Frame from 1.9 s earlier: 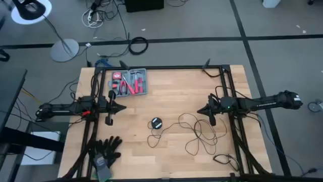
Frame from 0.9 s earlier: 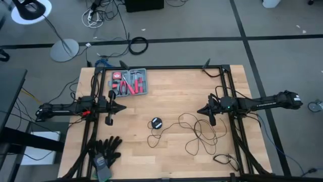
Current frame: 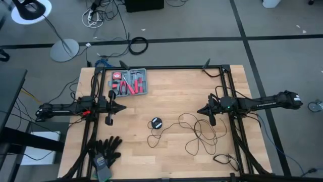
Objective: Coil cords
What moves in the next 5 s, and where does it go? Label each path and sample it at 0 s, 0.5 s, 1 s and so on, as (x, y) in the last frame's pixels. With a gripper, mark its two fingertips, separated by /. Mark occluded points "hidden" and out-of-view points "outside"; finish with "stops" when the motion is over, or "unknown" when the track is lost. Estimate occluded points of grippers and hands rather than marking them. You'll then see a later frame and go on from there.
robot's right gripper: (197, 112)/(197, 112) (197, 112)/(197, 112) (197, 112)/(197, 112) (197, 112)/(197, 112) (197, 112)/(197, 112) (197, 112)/(197, 112) (197, 112)/(197, 112) (196, 111)/(196, 110) (196, 106)/(196, 106) (190, 106)/(190, 106) (185, 105)/(185, 105)

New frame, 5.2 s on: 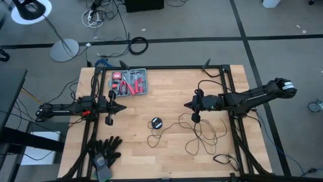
robot's right gripper: (184, 105)/(184, 105) (177, 111)/(178, 110) (166, 118)/(168, 116) (159, 122)/(161, 120) (159, 122)/(160, 120) (159, 121)/(159, 121) (159, 120)/(159, 120) (159, 119)/(160, 118) (159, 123)/(161, 122) (159, 126)/(161, 125) (160, 127)/(162, 126)

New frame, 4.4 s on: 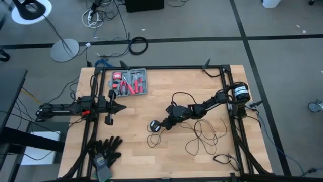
robot's left gripper: (126, 107)/(126, 107) (126, 107)/(126, 107) (126, 107)/(126, 107) (126, 107)/(126, 107) (126, 107)/(126, 107) (126, 107)/(126, 107) (118, 101)/(118, 101) (112, 91)/(112, 91) (114, 88)/(113, 91) (124, 94)/(123, 98) (139, 108)/(140, 110)
robot's right gripper: (159, 126)/(161, 125) (160, 128)/(161, 127) (160, 126)/(161, 125) (160, 127)/(161, 125) (158, 129)/(159, 126) (157, 126)/(158, 124) (158, 126)/(158, 125) (158, 126)/(158, 125) (158, 126)/(158, 125) (161, 120)/(161, 119) (168, 118)/(169, 117)

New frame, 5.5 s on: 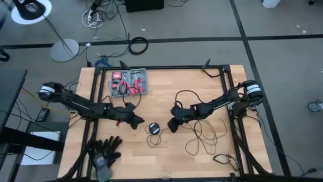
black round puck: (154, 128) (154, 129) (154, 129) (154, 129) (153, 129) (157, 126) (165, 114) (162, 102) (161, 112) stops
robot's left gripper: (143, 120)/(145, 121) (147, 126)/(149, 128) (148, 127)/(150, 129) (149, 127)/(151, 129) (151, 126)/(153, 128) (154, 124)/(155, 127) (152, 115)/(152, 118) (152, 102)/(153, 105) (152, 106)/(153, 110) stops
robot's right gripper: (168, 124)/(169, 122) (165, 125)/(167, 123) (163, 129)/(165, 127) (157, 129)/(159, 128) (154, 129)/(154, 129) (160, 127)/(160, 127) (168, 117)/(168, 117) (165, 106)/(165, 106) (166, 116)/(166, 116) stops

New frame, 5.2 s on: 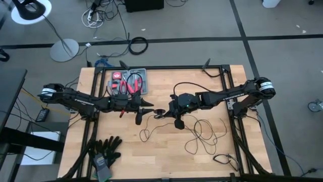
black round puck: (159, 114) (159, 113) (158, 113) (158, 113) (159, 114) (159, 113) (151, 107) (146, 103) stops
robot's left gripper: (154, 105)/(154, 110) (154, 106)/(154, 110) (154, 108)/(154, 113) (155, 110)/(155, 114) (157, 111)/(156, 114) (157, 111)/(157, 111) (147, 103)/(147, 103) (142, 102)/(142, 102) (141, 102)/(141, 102) (140, 101)/(140, 101) (141, 104)/(141, 104)
robot's right gripper: (164, 116)/(164, 116) (165, 116)/(165, 116) (163, 115)/(163, 115) (162, 115)/(162, 115) (163, 115)/(163, 115) (162, 115)/(162, 114) (168, 113)/(168, 112) (158, 111)/(158, 110) (148, 102)/(148, 101) (148, 102)/(149, 101) (152, 102)/(152, 102)

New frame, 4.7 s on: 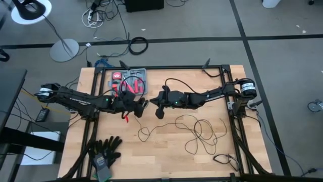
black round puck: (144, 103) (144, 103) (149, 102) (159, 99) (163, 96) (164, 96) (165, 95) (162, 97) (159, 99) stops
robot's left gripper: (140, 103)/(140, 103) (141, 104)/(141, 104) (145, 101)/(145, 101) (156, 97)/(156, 97) (160, 92)/(160, 92) (161, 94)/(161, 94) (161, 94)/(161, 94) (158, 96)/(158, 96) (154, 97)/(154, 97) stops
robot's right gripper: (150, 101)/(150, 101) (153, 103)/(153, 103) (165, 111)/(165, 111) (171, 112)/(171, 112) (163, 105)/(163, 104) (162, 106)/(162, 105) (162, 106)/(162, 105) (162, 106)/(162, 105) (162, 105)/(162, 104) (159, 106)/(160, 106) (153, 107)/(155, 104)

